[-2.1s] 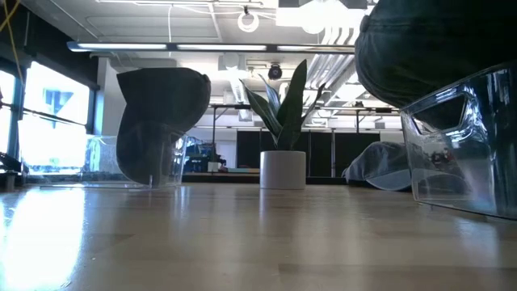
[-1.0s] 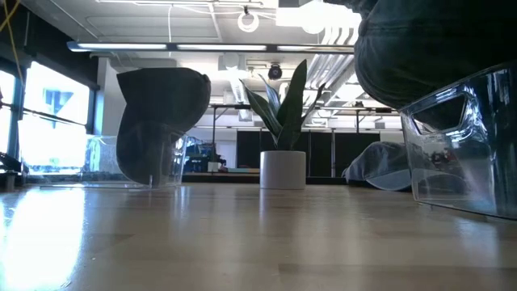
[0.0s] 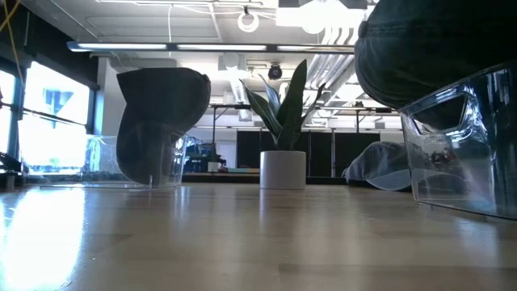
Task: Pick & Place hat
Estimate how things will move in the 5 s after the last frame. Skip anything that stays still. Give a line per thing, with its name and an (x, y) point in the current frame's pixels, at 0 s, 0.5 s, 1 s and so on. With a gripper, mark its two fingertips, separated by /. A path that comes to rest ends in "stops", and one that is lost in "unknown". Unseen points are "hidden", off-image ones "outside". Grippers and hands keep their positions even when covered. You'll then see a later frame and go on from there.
robot's right gripper: (433, 29)/(434, 29) (423, 21)/(423, 22) outside outside outside (376, 10)/(422, 23) (389, 51)/(408, 57) (373, 28)/(375, 29) (386, 43)/(393, 50) outside/(385, 23) (447, 29)/(456, 33)

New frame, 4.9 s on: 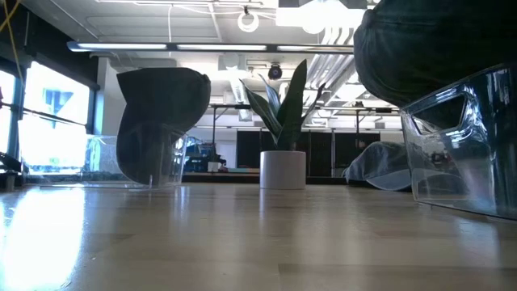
grey baseball cap: (397, 167) (397, 167) (397, 167) (397, 167) (397, 167) (397, 167) (397, 167) (397, 167) (400, 162) (403, 156) (386, 131)
robot's right gripper: (448, 22)/(467, 30) (393, 35)/(397, 37) (460, 9)/(460, 9) (429, 16)/(429, 16) outside (367, 27)/(368, 29) (369, 109)/(379, 114) (371, 142)/(382, 145) (377, 151)/(386, 160) (404, 144)/(405, 145) (383, 91)/(385, 94)

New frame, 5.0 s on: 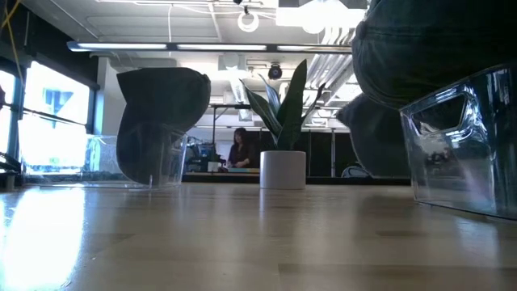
grey baseball cap: (386, 131) (351, 50) (318, 12) hidden hidden hidden hidden hidden hidden hidden hidden
robot's right gripper: (383, 91)/(385, 94) (344, 16)/(345, 21) outside outside outside outside outside outside outside outside outside

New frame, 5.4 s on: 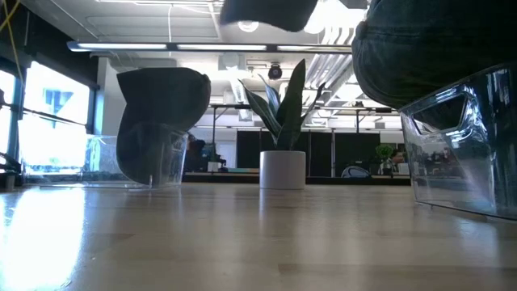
grey baseball cap: (271, 2) (269, 0) (283, 0) (294, 0) (298, 0) (302, 0) hidden hidden hidden hidden hidden

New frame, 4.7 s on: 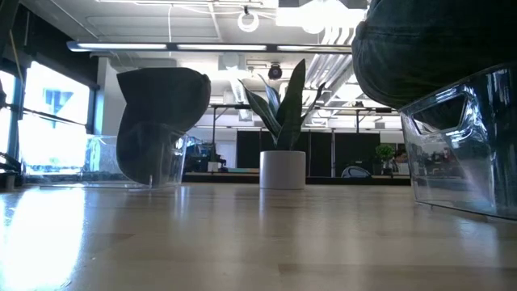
grey baseball cap: hidden hidden (307, 0) hidden (305, 0) hidden (307, 0) (307, 0) (306, 0) (305, 0) (273, 6)

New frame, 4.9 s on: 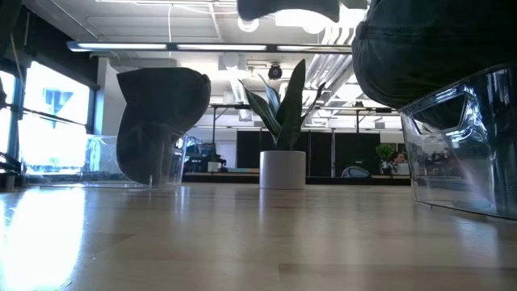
grey baseball cap: (288, 0) (216, 29) (169, 65) (122, 100) (120, 117) (147, 119) (157, 121) (148, 120) (141, 120) (122, 126) (118, 128)
black baseball cap: (160, 118) (158, 118) (159, 118) (160, 118) (164, 118) (171, 118) stops
clear plastic bin: (103, 157) (103, 157) (103, 157) (103, 157) (107, 157) (114, 157) stops
robot's left gripper: outside outside outside (139, 76)/(139, 76) (167, 76)/(167, 76) (203, 95)/(210, 94) (194, 70)/(206, 61) (179, 76)/(181, 75) (207, 34)/(207, 33) (103, 79)/(103, 79) (92, 91)/(92, 91)

